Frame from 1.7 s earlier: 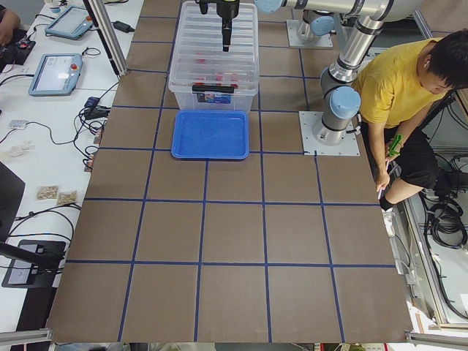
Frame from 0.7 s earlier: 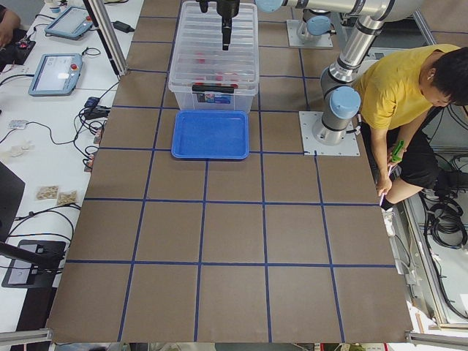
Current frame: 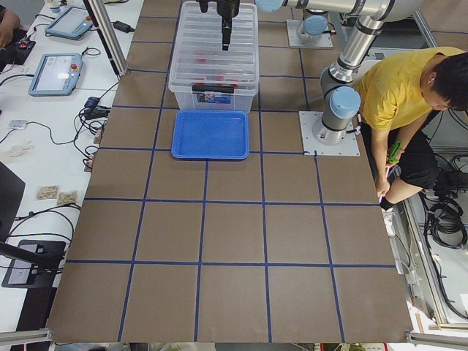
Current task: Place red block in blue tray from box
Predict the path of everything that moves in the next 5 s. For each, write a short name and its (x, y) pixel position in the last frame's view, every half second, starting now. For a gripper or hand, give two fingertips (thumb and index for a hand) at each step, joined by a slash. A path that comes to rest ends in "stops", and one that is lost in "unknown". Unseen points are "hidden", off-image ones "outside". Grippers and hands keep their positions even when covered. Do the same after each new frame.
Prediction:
clear plastic box lid: (215, 42) (216, 38) (216, 35) (217, 32) (217, 29) (217, 26) (218, 25) (219, 23) (219, 21) stops
green-handled reacher stick: (385, 181) (385, 178) (385, 175) (385, 174) (385, 177) (385, 179) (387, 184) (389, 188) (392, 193) (393, 195) (390, 189)
hand (in image) of person in yellow on the left: (385, 194)/(380, 197) (385, 193)/(380, 196) (385, 191)/(380, 195) (385, 191)/(380, 194) (386, 190)/(381, 194) (387, 189)/(382, 194) (389, 188)/(384, 192) (391, 186)/(387, 190) (394, 184)/(389, 188) (394, 186)/(390, 190) (391, 187)/(386, 191)
hand (in image) of person in yellow on the right: (389, 157)/(387, 167) (391, 153)/(388, 163) (392, 150)/(389, 158) (393, 144)/(389, 151) (390, 139)/(387, 145) (388, 135)/(386, 141) (387, 135)/(386, 141) (386, 134)/(385, 140) (385, 133)/(385, 140) (386, 135)/(385, 142) (391, 136)/(389, 144)
robot's left gripper: (225, 51)/(225, 36) (225, 51)/(225, 36) (224, 50)/(224, 35) (223, 51)/(225, 36) (219, 56)/(231, 44) (217, 64)/(236, 57) (211, 69)/(231, 65) (204, 76)/(224, 75) (205, 82)/(224, 83) (204, 90)/(222, 91) (205, 94)/(223, 95)
robot's right gripper: (224, 9)/outside (224, 10)/(223, 1) (223, 7)/outside (224, 3)/outside (225, 0)/outside outside outside outside outside stops

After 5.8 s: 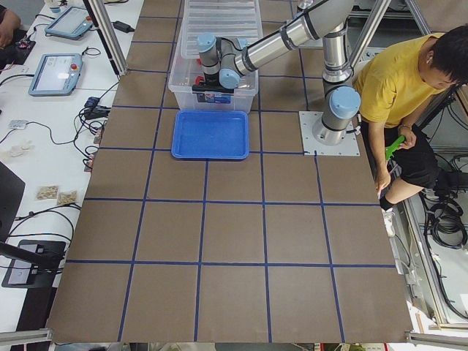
red block: hidden hidden hidden hidden hidden hidden (205, 79) (212, 110) (214, 125) (214, 131) (214, 137)
green-handled reacher stick: (384, 174) (385, 180) (385, 184) (386, 187) (386, 188) (386, 188) (386, 187) (385, 182) (385, 179) (387, 176) (388, 175)
hand (in image) of person in yellow on the right: (400, 137)/(398, 147) (392, 137)/(389, 145) (390, 137)/(387, 143) (388, 135)/(386, 141) (389, 136)/(387, 142) (390, 136)/(387, 142) (391, 136)/(388, 143) (393, 136)/(390, 143) (394, 139)/(391, 147) (395, 144)/(392, 152) (395, 148)/(393, 158)
robot's left gripper: (208, 98)/(226, 98) (211, 98)/(228, 98) (213, 99)/(228, 99) (216, 99)/(221, 99) (206, 87)/(212, 88) (201, 71)/(207, 70) (197, 83)/(204, 82) (207, 119)/(213, 116) (215, 132)/(217, 127) (213, 140)/(213, 135) (209, 141)/(210, 127)

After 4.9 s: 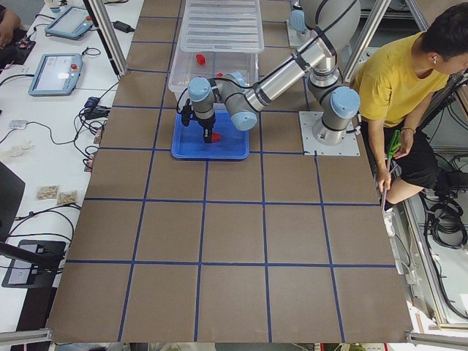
clear plastic box lid: (222, 13) (222, 15) (222, 18) (222, 22) (222, 26) (221, 29) (221, 32) (220, 34) (219, 37) (218, 39) (218, 41)
hand (in image) of person in yellow on the left: (388, 189)/(382, 192) (390, 187)/(384, 191) (401, 161)/(398, 164) (419, 119)/(421, 120) (436, 80)/(442, 79) (437, 80)/(443, 78) (438, 79)/(444, 77) (438, 79)/(444, 76) (438, 79)/(444, 77) (437, 80)/(443, 77) (438, 84)/(444, 83)
hand (in image) of person in yellow on the right: (396, 148)/(393, 157) (390, 150)/(391, 159) stops
robot's left gripper: (210, 142)/(211, 129) (209, 123)/(209, 106) (209, 84)/(207, 68) (214, 57)/(212, 41) (219, 55)/(217, 39) (221, 55)/(218, 40) stops
robot's right gripper: outside outside outside outside outside outside outside outside (228, 1)/outside (227, 3)/outside (226, 6)/(233, 2)

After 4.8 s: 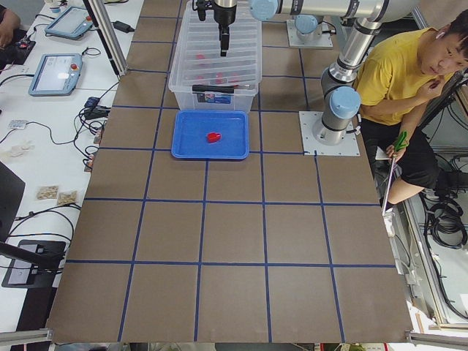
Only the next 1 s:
hand (in image) of person in yellow on the left: (437, 80)/(443, 78) (440, 89)/(445, 89) (442, 98)/(446, 101)
robot's right gripper: (227, 5)/(233, 1) (226, 6)/(233, 3) outside

